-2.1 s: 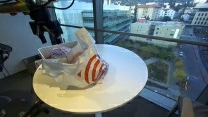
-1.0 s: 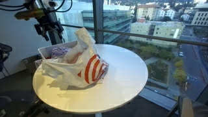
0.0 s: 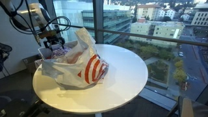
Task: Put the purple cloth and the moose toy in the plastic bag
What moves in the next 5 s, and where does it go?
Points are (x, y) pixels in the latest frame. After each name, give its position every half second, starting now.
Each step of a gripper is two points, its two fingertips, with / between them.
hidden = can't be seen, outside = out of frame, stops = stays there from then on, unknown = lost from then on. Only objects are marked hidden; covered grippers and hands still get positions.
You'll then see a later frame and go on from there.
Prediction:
purple checkered cloth: (61, 53) (61, 54) (60, 54) (60, 49) (58, 40) (55, 24) (54, 15) (57, 18) (61, 25) (62, 30) (62, 35)
gripper: (64, 49)/(54, 52) (67, 54)/(59, 57) (64, 55)/(61, 55) (62, 49)/(61, 49) (59, 27)/(58, 27) outside outside outside outside outside (62, 11)/(62, 11)

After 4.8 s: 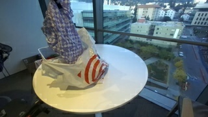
purple checkered cloth: (62, 33) (63, 37) (64, 44) (69, 47) (73, 46) (73, 43) (71, 48) (70, 54) (71, 58) (71, 61) (72, 63)
gripper: (61, 8)/(60, 8) (63, 15)/(62, 15) (66, 27)/(65, 27) (73, 34)/(72, 34) (77, 31)/(76, 31) (77, 28)/(76, 28) (74, 35)/(73, 35) (71, 43)/(70, 43) (75, 51)/(75, 51) (76, 57)/(76, 57) (82, 57)/(81, 57)

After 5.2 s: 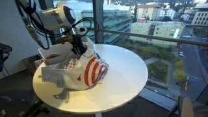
gripper: (84, 60)/(83, 60) (86, 66)/(85, 65) (87, 59)/(81, 59) (81, 39)/(71, 41) (67, 24)/(57, 27) (66, 23)/(57, 25) (69, 28)/(60, 29) (71, 42)/(62, 42) (73, 51)/(64, 51) (76, 55)/(68, 55) (76, 57)/(69, 57)

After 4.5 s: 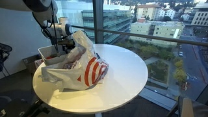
brown moose toy: hidden hidden hidden (68, 47) (60, 40) (50, 34) (52, 45) (67, 59) (76, 61) (77, 60) (78, 61)
gripper: (76, 55)/(68, 55) (75, 57)/(69, 57) (74, 57)/(72, 57) (72, 50)/(71, 50) (63, 36)/(62, 36) (50, 31)/(49, 31) (54, 46)/(54, 45) (70, 60)/(70, 60) (81, 65)/(81, 64) (81, 59)/(80, 58) (82, 58)/(81, 56)

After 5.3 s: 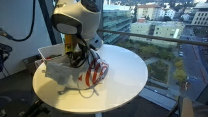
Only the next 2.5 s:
gripper: (84, 58)/(83, 57) (87, 57)/(87, 56) (85, 60)/(83, 56) (87, 70)/(82, 62) (86, 68)/(78, 62) (82, 70)/(73, 65)

